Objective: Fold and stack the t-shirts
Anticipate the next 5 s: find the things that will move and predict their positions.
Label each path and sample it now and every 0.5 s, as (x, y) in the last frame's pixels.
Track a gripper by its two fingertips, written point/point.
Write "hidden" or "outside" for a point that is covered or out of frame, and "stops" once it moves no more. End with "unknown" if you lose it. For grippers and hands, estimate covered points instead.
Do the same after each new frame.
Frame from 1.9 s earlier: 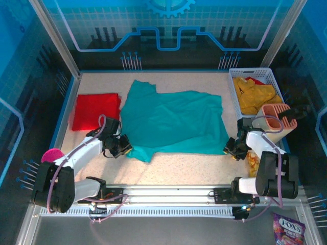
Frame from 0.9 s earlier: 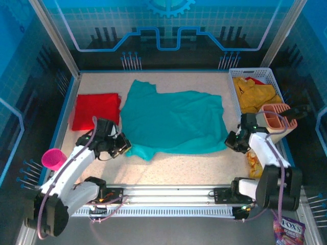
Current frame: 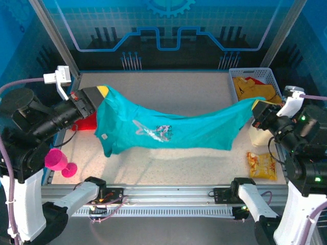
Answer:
teal t-shirt: (169, 127) (173, 135) (170, 124) (171, 121) (171, 121) (171, 123) stops
robot's left gripper: (108, 88)/(108, 88) (121, 67)/(121, 67) (137, 73)/(137, 73) (140, 72)/(140, 72) (134, 89)/(134, 89) (133, 103)/(133, 103) (132, 108)/(132, 108) (129, 112)/(129, 112) (125, 121)/(129, 114) (133, 116)/(141, 112) (141, 123)/(149, 123)
robot's right gripper: (256, 100)/(257, 100) (245, 93)/(246, 94) (221, 93)/(221, 94) (218, 86)/(218, 86) (221, 103)/(221, 103) (221, 110)/(221, 110) (222, 116)/(222, 116) (221, 119)/(223, 120) (214, 114)/(226, 120) (206, 114)/(221, 120) (206, 116)/(220, 122)

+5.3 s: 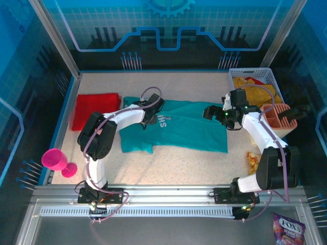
robot's left gripper: (141, 119)/(149, 119) (141, 118)/(150, 119) (142, 119)/(151, 120) (143, 119)/(149, 119) (143, 118)/(144, 119) (140, 115)/(142, 116) (139, 121)/(149, 125) (124, 133)/(133, 131) (130, 129)/(137, 127) (128, 127)/(133, 126) (128, 124)/(130, 124)

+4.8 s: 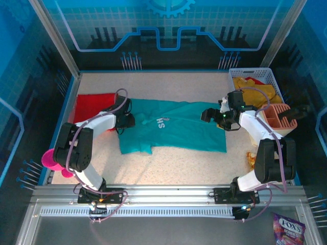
teal t-shirt: (170, 126) (170, 126) (170, 126) (170, 126) (170, 126) (170, 126) (170, 127) (170, 127) (172, 118) stops
robot's left gripper: (127, 124)/(131, 123) (129, 124)/(129, 124) (125, 122)/(125, 122) (118, 126)/(124, 122) (140, 118)/(145, 115) (142, 122)/(146, 120) (137, 126)/(143, 123) (139, 115)/(145, 112) (144, 108)/(150, 105) (139, 100)/(147, 95) (127, 149)/(135, 143)
robot's right gripper: (203, 119)/(216, 125) (203, 119)/(216, 125) (203, 121)/(216, 127) (203, 119)/(217, 126) (198, 118)/(211, 124) (197, 118)/(210, 124) (197, 119)/(211, 125) (194, 124)/(208, 130) (194, 113)/(207, 120) (198, 108)/(212, 115) (214, 129)/(227, 137)

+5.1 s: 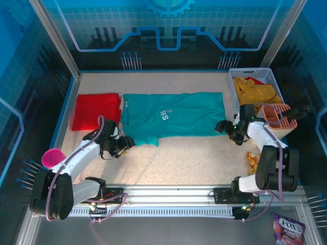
teal t-shirt: (172, 116) (172, 116) (172, 116) (173, 116) (173, 116) (173, 116) (173, 116) (173, 116) (173, 117) (169, 123) (169, 123)
robot's left gripper: (126, 151)/(134, 146) (129, 149)/(134, 145) (130, 146)/(131, 146) (133, 127)/(133, 127) (135, 119)/(141, 113) (128, 135)/(134, 130) (132, 129)/(136, 125) (134, 127)/(135, 126) (126, 130)/(126, 129) (123, 149)/(123, 148) (124, 143)/(124, 143)
robot's right gripper: (217, 131)/(230, 139) (220, 131)/(228, 138) (226, 136)/(227, 137) (224, 132)/(224, 133) (223, 132)/(224, 132) (223, 132)/(223, 132) (222, 132)/(223, 132) (222, 132)/(223, 132) (223, 130)/(224, 131) (225, 137)/(225, 137) (225, 140)/(225, 141)

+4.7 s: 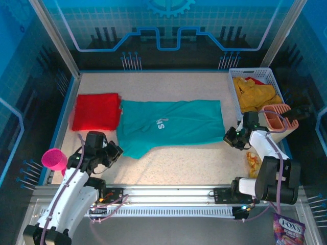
teal t-shirt: (168, 125) (169, 122) (170, 120) (171, 117) stops
robot's left gripper: (122, 153)/(122, 152) (126, 127)/(126, 127) (126, 110)/(126, 110) (126, 106)/(126, 106) (127, 103)/(128, 103) (125, 104)/(131, 97) (135, 117)/(141, 110) (144, 117)/(146, 113) (147, 102)/(148, 101) (146, 106)/(151, 100) (141, 111)/(147, 106)
robot's right gripper: (225, 140)/(225, 141) (225, 131)/(226, 131) (223, 123)/(223, 123) (219, 119)/(219, 119) (219, 118)/(220, 119) (216, 109)/(225, 118) (212, 111)/(223, 120) (212, 113)/(224, 121) (212, 115)/(223, 124) (210, 116)/(221, 124) (195, 101)/(205, 107)

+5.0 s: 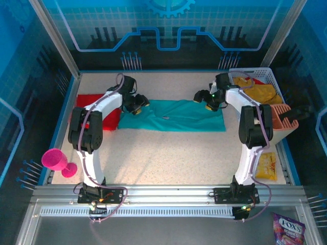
teal t-shirt: (172, 115) (173, 116) (173, 121) (170, 126) (169, 128) (169, 128) (169, 128) (181, 124) stops
robot's left gripper: (141, 111)/(147, 106) (145, 110)/(152, 107) (156, 103)/(162, 100) (161, 101)/(167, 98) (147, 87)/(155, 83) (133, 125)/(144, 117) (129, 135)/(140, 126) (134, 141)/(145, 132) (149, 154)/(158, 149) (163, 162)/(170, 159) (166, 161)/(170, 159)
robot's right gripper: (195, 101)/(205, 107) (200, 115)/(209, 120) (190, 133)/(200, 138) (168, 148)/(180, 152) (172, 119)/(187, 120) (151, 110)/(164, 108) (144, 108)/(157, 107) (167, 94)/(179, 99) (172, 91)/(187, 95) (198, 138)/(209, 140) (197, 155)/(203, 157)

